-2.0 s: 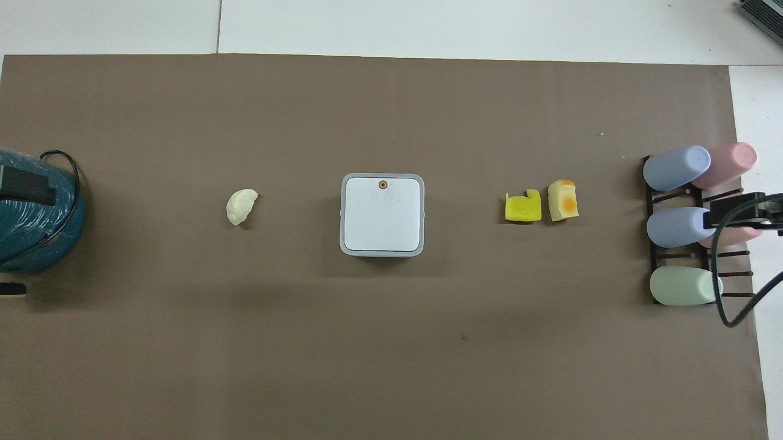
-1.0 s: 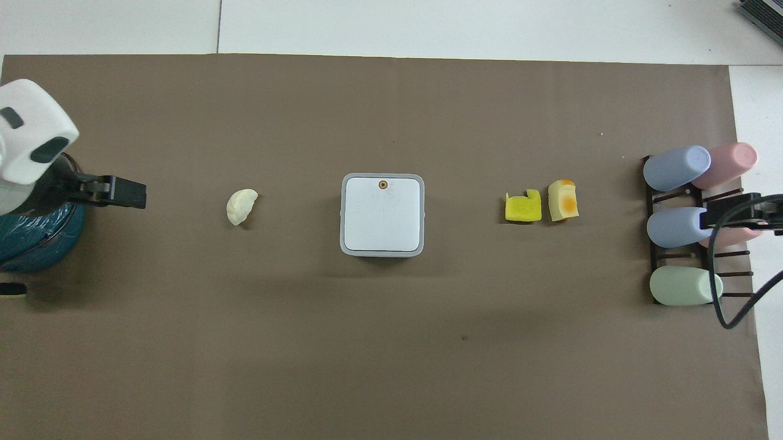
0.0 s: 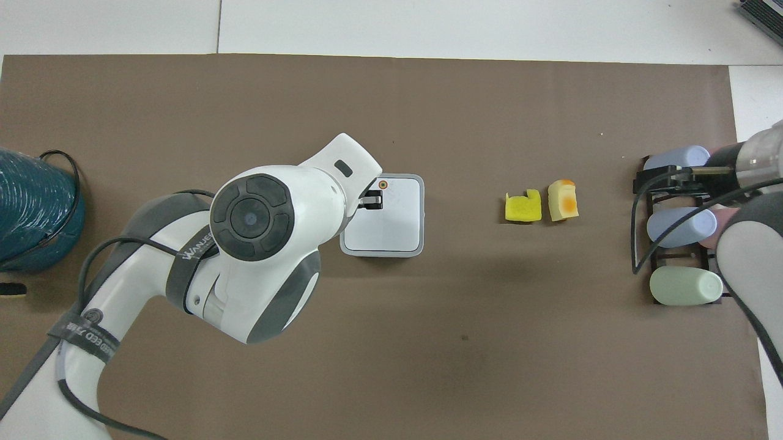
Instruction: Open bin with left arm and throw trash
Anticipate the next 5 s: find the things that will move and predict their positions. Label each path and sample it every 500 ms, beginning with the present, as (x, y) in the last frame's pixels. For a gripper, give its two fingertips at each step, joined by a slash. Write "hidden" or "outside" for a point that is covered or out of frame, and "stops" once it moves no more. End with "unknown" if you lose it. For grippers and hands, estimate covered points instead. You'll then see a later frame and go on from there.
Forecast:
white bin lid: (382, 215) (382, 215) (382, 215) (382, 237) stops
off-white crescent scrap: hidden (242, 207) (242, 207) hidden hidden (242, 207) (242, 207) (241, 204) (234, 189) (236, 164) (284, 170)
pale yellow and orange scrap: (563, 200) (563, 200) hidden (569, 197) (536, 191) (431, 195) (375, 206) (383, 217) (388, 219) (373, 217) (372, 216)
robot's left gripper: (356, 194)/(347, 194) (384, 182)/(384, 182) (380, 189)/(379, 189) (328, 237)/(327, 237) (270, 210)/(267, 210) (232, 192)/(193, 187) (255, 204)/(217, 199) (248, 204)/(233, 202) (232, 187)/(226, 187) (227, 160)/(220, 160) (302, 172)/(296, 171)
robot's right gripper: (696, 189)/(639, 186) (615, 174)/(569, 179) (571, 186)/(543, 192) (568, 190)/(564, 190) (546, 174)/(543, 174) (436, 177)/(433, 176) (381, 195)/(377, 193) (393, 207)/(371, 194) (404, 210)/(364, 187) (396, 205)/(354, 188) (479, 158)/(434, 152)

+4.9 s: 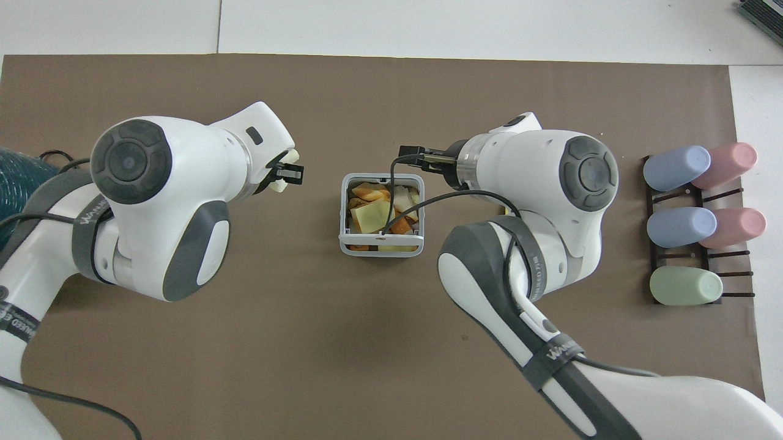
off-white crescent scrap: (284, 170) hidden hidden (406, 213) stops
bright yellow scrap: hidden (524, 207) (524, 207) (524, 204) (515, 192) (459, 186) (401, 201) (386, 216) stops
robot's left gripper: (284, 168)/(277, 167) (364, 193)/(357, 192) (402, 205)/(371, 197) (393, 219)/(343, 208) (307, 194)/(256, 193) (194, 187)/(137, 186) (136, 181)/(73, 180) (96, 164)/(28, 163) (129, 181)/(64, 176) (85, 180)/(17, 181) (73, 183)/(3, 182)
robot's right gripper: (452, 168)/(407, 158) (545, 164)/(504, 170) (552, 188)/(513, 200) (538, 198)/(515, 206) (528, 191)/(526, 191) (469, 173)/(467, 173) (396, 198)/(390, 196) (412, 210)/(380, 201) (493, 164)/(444, 156) (630, 155)/(571, 143) (693, 169)/(626, 151)

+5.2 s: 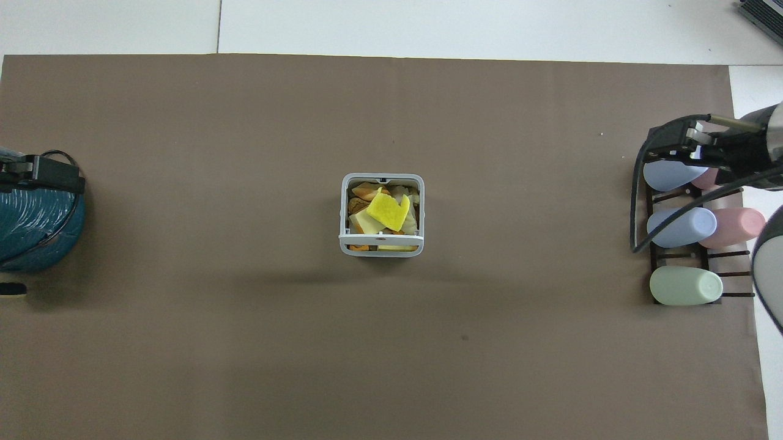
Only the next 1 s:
robot's right gripper: (720, 175)/(651, 155) outside/(727, 177) outside/(749, 191)

